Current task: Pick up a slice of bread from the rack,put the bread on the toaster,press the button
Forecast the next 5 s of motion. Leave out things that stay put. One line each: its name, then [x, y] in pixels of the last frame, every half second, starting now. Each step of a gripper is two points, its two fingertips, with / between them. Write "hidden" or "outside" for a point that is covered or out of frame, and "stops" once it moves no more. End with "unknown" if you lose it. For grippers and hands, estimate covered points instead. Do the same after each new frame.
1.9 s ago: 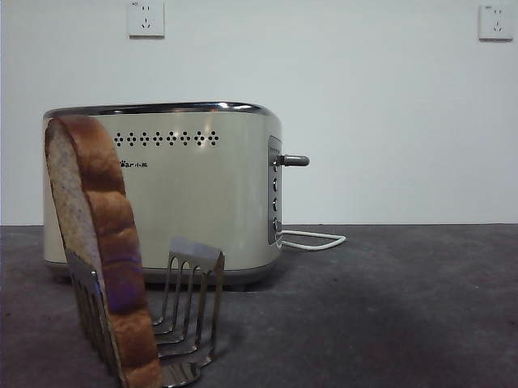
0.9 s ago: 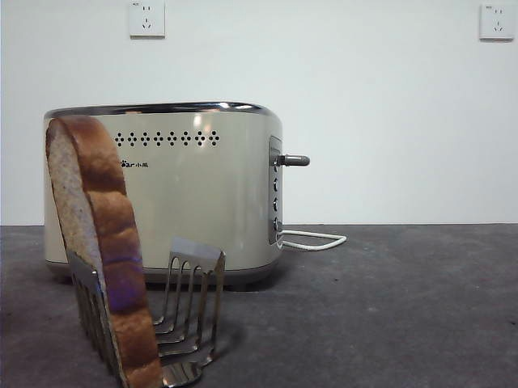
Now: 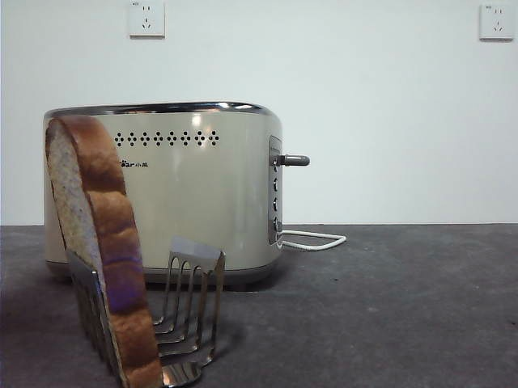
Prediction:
slice of bread: [101, 251] [101, 251] [114, 251] [103, 251] [99, 251] [134, 199] [118, 67] [141, 25] [158, 13] [157, 33] [153, 41]
left gripper: outside [83, 83]/[0, 110] [121, 115]/[5, 152] [124, 130]/[1, 167] [105, 152]/[9, 183] [100, 104]/[66, 121] outside outside outside outside outside

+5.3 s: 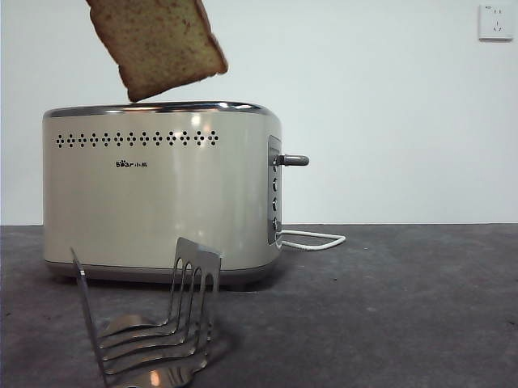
slice of bread: [156, 39] [156, 42] [142, 50] [145, 75] [153, 103] [163, 110] [159, 112] [159, 112] [159, 112] [158, 121] [157, 138]
gray toaster lever: [294, 161] [294, 161] [294, 161] [294, 161] [294, 161] [294, 161] [294, 161] [294, 161] [294, 161] [294, 169] [294, 182]
right gripper: outside outside outside outside outside outside outside [427, 38]/[429, 43] [339, 106]/[340, 110] [293, 148]/[295, 152] [297, 179]/[299, 183]

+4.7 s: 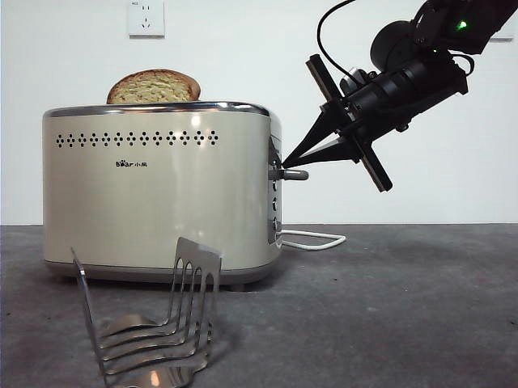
slice of bread: [157, 127] [156, 145] [152, 122] [151, 115] [152, 120] [153, 148] [153, 160] [152, 153] [151, 114] stops
gray toaster lever: [294, 175] [294, 187] [294, 168] [294, 162] [294, 169] [294, 194] [294, 211] [294, 199] [294, 161] stops
right gripper: [282, 164]/[284, 168] [306, 188]/[308, 192] [314, 191]/[317, 195] [302, 149]/[305, 153] [299, 159]/[301, 163] [296, 184]/[299, 188] [293, 202]/[296, 206] [304, 180]/[306, 184] [384, 3]/[386, 7] outside outside

